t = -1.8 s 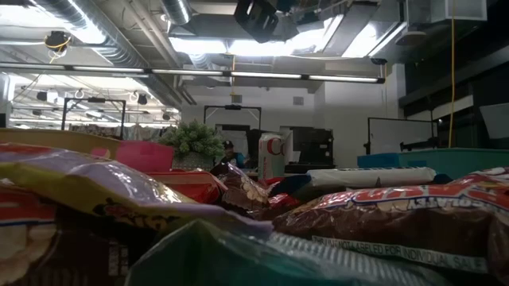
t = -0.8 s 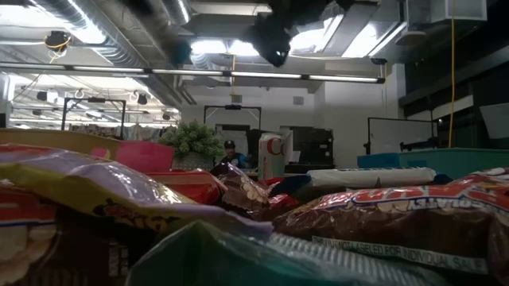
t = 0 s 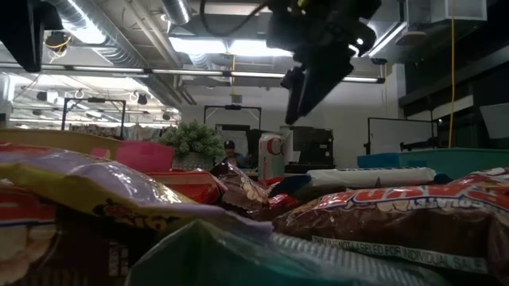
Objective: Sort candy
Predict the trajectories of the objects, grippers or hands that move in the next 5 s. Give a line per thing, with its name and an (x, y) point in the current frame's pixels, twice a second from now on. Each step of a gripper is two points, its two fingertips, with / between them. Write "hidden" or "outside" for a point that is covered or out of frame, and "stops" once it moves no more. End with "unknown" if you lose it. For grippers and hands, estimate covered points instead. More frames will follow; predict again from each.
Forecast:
white and orange candy packet: hidden hidden hidden hidden hidden hidden hidden (222, 78) (227, 85) (228, 82) (226, 68)
robot's left gripper: (28, 71)/(22, 66) (87, 67)/(85, 60) (104, 60)/(105, 53) (139, 40)/(140, 31) (171, 36)/(174, 24) (198, 27)/(199, 14) (216, 20)/(220, 6) (229, 56)/(231, 48) (228, 60)/(228, 54) (223, 51)/(215, 53) (220, 47)/(212, 51)
robot's right gripper: (300, 112)/(289, 120) (322, 153)/(305, 155) (324, 180)/(305, 177) (336, 195)/(320, 192) (325, 185)/(315, 184) (270, 124)/(268, 130) (244, 88)/(243, 96) (240, 83)/(239, 92) (240, 83)/(242, 94) (248, 75)/(250, 91) (244, 65)/(248, 83)

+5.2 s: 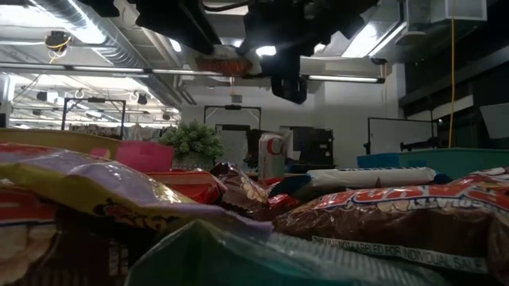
white and orange candy packet: (225, 62) (223, 49) (221, 45) (221, 42) (176, 18) (115, 2) hidden hidden hidden hidden hidden
robot's left gripper: (220, 47)/(212, 51) (220, 47)/(212, 50) (218, 48)/(214, 49) (217, 46)/(213, 47) (204, 42)/(198, 40) outside outside outside outside (9, 50)/outside (23, 49)/(8, 12)
robot's right gripper: (239, 50)/(243, 71) (233, 37)/(236, 59) (230, 33)/(233, 55) (237, 34)/(238, 57) (255, 41)/(258, 74) (294, 84)/(294, 114) (291, 91)/(292, 118) (321, 83)/(310, 114) (385, 86)/(345, 109) (385, 54)/(337, 88) (396, 176)/(346, 182)

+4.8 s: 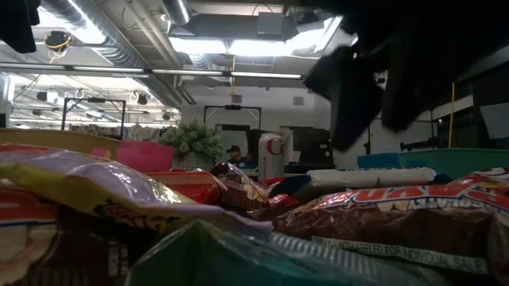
white and blue Hershey's bar: (363, 181) (358, 181) (348, 179) (325, 124) hidden hidden (82, 67) hidden hidden hidden hidden
robot's left gripper: (19, 49)/(3, 12) (24, 49)/(9, 12) (34, 49)/(23, 14) outside outside outside outside outside outside outside (214, 10)/outside
robot's right gripper: (389, 130)/(339, 149) (401, 197)/(349, 199) (390, 199)/(362, 200) (381, 161)/(351, 167) (252, 79)/(247, 83) (145, 54)/(152, 63) (82, 65)/(94, 74) (78, 71)/(107, 90) (136, 87)/(152, 100) (246, 78)/(240, 86) (359, 117)/(338, 122)

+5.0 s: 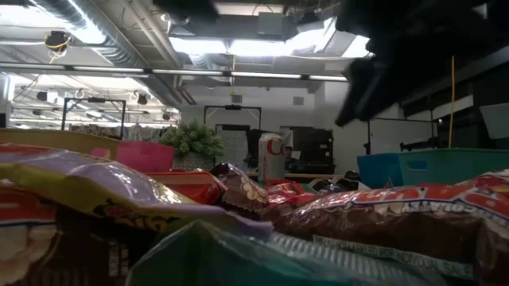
white and blue Hershey's bar: hidden hidden hidden hidden (137, 180) (138, 176) (161, 160) (213, 154) (138, 131) (63, 108) hidden
red KitKat bar: (286, 195) (286, 195) (288, 195) (288, 195) (288, 195) (289, 195) (297, 194) (324, 193) stops
brown PayDay bar: (241, 191) (241, 191) (244, 190) (245, 190) (248, 190) (251, 190) (260, 191) (275, 192) stops
robot's left gripper: (214, 10)/outside (177, 146)/(138, 153) (183, 178)/(139, 191) (179, 187)/(132, 199) (160, 193)/(117, 196) (155, 188)/(138, 187) (163, 167)/(162, 167) (210, 157)/(209, 156) (159, 81)/(158, 80) (49, 103)/(47, 103) (63, 105)/(58, 100)
robot's right gripper: (359, 117)/(338, 122) (402, 103)/(359, 117) (400, 104)/(358, 118) (400, 105)/(358, 118) (400, 105)/(358, 118) (400, 105)/(358, 118) (400, 105)/(358, 118) (384, 81)/(344, 102) (383, 80)/(344, 101) (380, 81)/(342, 101) (370, 90)/(332, 97)

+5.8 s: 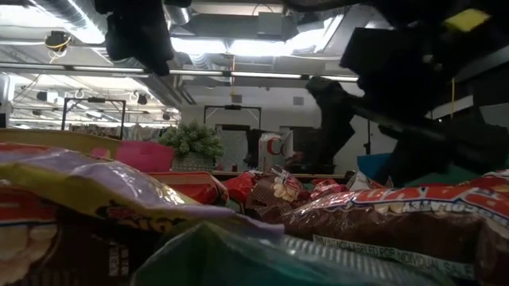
red KitKat bar: (324, 193) (318, 182) (311, 171) (298, 157) (258, 122) (233, 80) (224, 65) (224, 64) (208, 72) (163, 84) (112, 95)
brown PayDay bar: (275, 192) (269, 192) (263, 191) (260, 191) (266, 191) stops
robot's left gripper: (167, 74)/(169, 60) (176, 70)/(180, 57) (182, 71)/(186, 59) (210, 47)/(215, 29) (222, 52)/(224, 31) (228, 52)/(227, 41) (228, 51)/(226, 43) (225, 51)/(224, 49) (225, 50)/(225, 49) (148, 77)/(148, 76) (122, 87)/(122, 86)
robot's right gripper: (354, 203)/(311, 171) (342, 205)/(315, 190) (330, 208)/(328, 207) (323, 171)/(322, 170) (282, 141)/(282, 141) (252, 102)/(252, 102) (243, 83)/(243, 84) (243, 83)/(243, 84) (243, 80)/(243, 83) (246, 80)/(246, 94) (250, 84)/(248, 99)

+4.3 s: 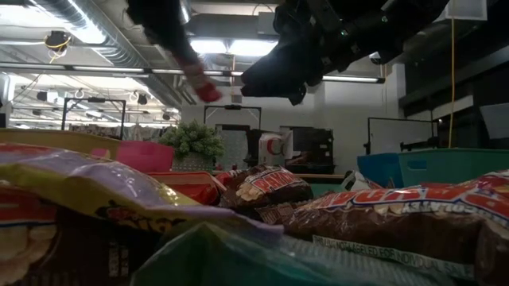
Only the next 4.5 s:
red KitKat bar: (197, 77) (112, 95) hidden hidden hidden hidden hidden hidden hidden hidden
brown PayDay bar: (266, 191) (266, 191) (266, 191) (266, 191) (266, 190) (266, 187) (266, 184) (242, 93) (229, 57) (230, 52)
robot's left gripper: (197, 62)/(197, 61) (117, 86)/(116, 86) (133, 86)/(136, 84) (161, 76)/(166, 71) (166, 74)/(172, 68) (167, 73)/(173, 67) (172, 69)/(179, 61) (198, 24)/(201, 5) (221, 29)/(221, 15) (214, 43)/(213, 30)
robot's right gripper: (243, 75)/(243, 87) (248, 85)/(248, 98) (276, 97)/(266, 113) (324, 117)/(295, 125) (317, 172)/(288, 170) (310, 206)/(285, 201) (304, 200)/(301, 199) (265, 102)/(265, 102) (248, 76)/(248, 76) (249, 73)/(249, 73)

